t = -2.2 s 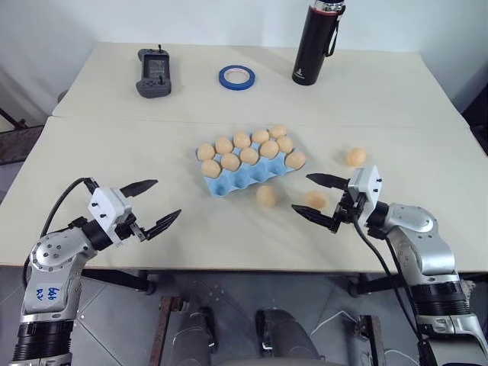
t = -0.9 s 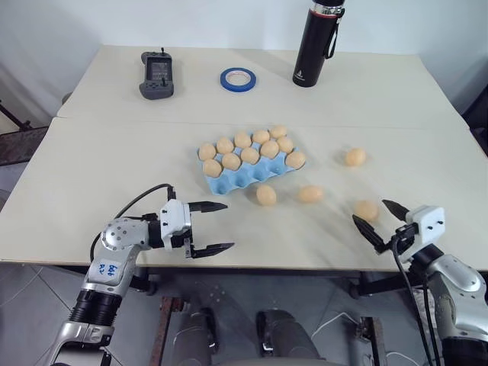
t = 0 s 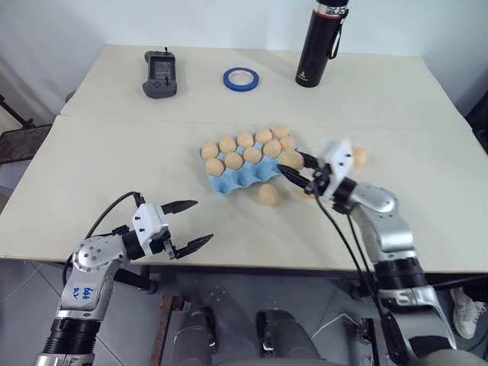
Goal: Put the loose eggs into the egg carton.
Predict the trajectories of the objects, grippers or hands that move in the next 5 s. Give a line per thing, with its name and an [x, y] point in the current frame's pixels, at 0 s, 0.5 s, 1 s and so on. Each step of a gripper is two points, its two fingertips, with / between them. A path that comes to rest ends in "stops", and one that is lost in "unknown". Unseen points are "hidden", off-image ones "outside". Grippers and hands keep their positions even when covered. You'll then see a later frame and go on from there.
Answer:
brown egg: [291, 161] [281, 161] [279, 166] [277, 165] [277, 165] [275, 165] [272, 165] hidden [280, 165] stops
brown egg: [357, 158] [359, 158] [357, 158] [355, 157] [355, 158] [341, 148] [294, 144] [256, 164] [261, 171] stops
left gripper: [198, 202]/[213, 234] [191, 202]/[209, 233] [203, 194]/[220, 225] [212, 191]/[228, 222] [210, 192]/[226, 222] [201, 193]/[220, 222] [187, 198]/[208, 226] [178, 201]/[200, 229] [188, 195]/[209, 224] [206, 193]/[223, 224] [203, 195]/[220, 225]
right gripper: [294, 152]/[277, 165] [293, 148]/[273, 168] [356, 178]/[326, 196] [385, 180]/[351, 190] [368, 157]/[341, 165] [346, 141]/[325, 147] [302, 139]/[281, 147] [274, 155]/[257, 173] [315, 168]/[295, 194] [355, 203]/[333, 225] [325, 186]/[307, 207]

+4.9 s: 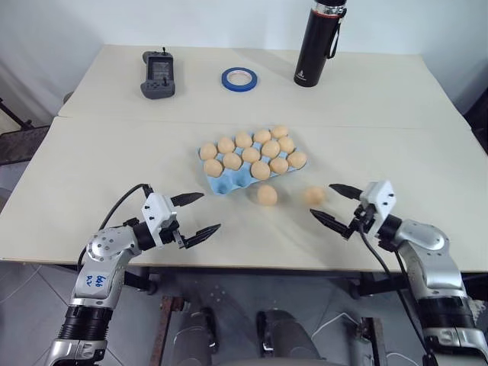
brown egg: [314, 197] [308, 197] [260, 174] [238, 175] [240, 178] [239, 177] [238, 177] [237, 177] stops
brown egg: [267, 195] [266, 195] [265, 195] [265, 195] [268, 196] [267, 196] [266, 196] [257, 190] [234, 173] [236, 195] [240, 199]
left gripper: [204, 194]/[221, 224] [197, 200]/[217, 230] [178, 208]/[200, 234] [179, 207]/[203, 233] [194, 200]/[215, 228] [190, 201]/[210, 229] [185, 202]/[205, 230] [175, 206]/[198, 233] [170, 206]/[196, 233] stops
right gripper: [329, 185]/[310, 209] [313, 188]/[298, 201] [265, 163]/[249, 181] [251, 158]/[237, 181] [302, 180]/[284, 206] [290, 186]/[273, 211] [276, 190]/[260, 212] [257, 181]/[242, 195] [233, 158]/[217, 176] [233, 160]/[216, 186] [261, 177]/[247, 205]

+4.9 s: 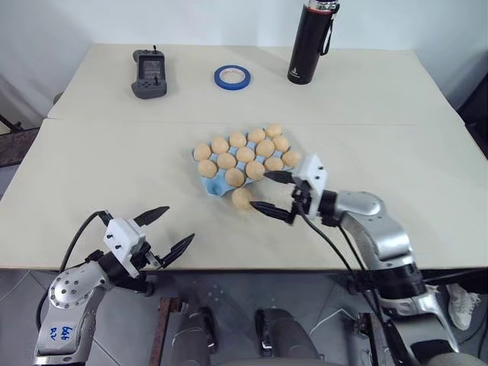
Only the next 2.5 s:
brown egg: [243, 199] [230, 201] [228, 204] [224, 196] [219, 188] [220, 183]
left gripper: [169, 207]/[194, 233] [175, 205]/[198, 233] [171, 211]/[194, 239] [168, 212]/[192, 240] [164, 214]/[190, 240] [161, 215]/[186, 242]
right gripper: [263, 174]/[249, 202] [254, 191]/[239, 217] [236, 191]/[219, 214] [239, 180]/[222, 205] [243, 168]/[226, 197] [272, 175]/[256, 204]

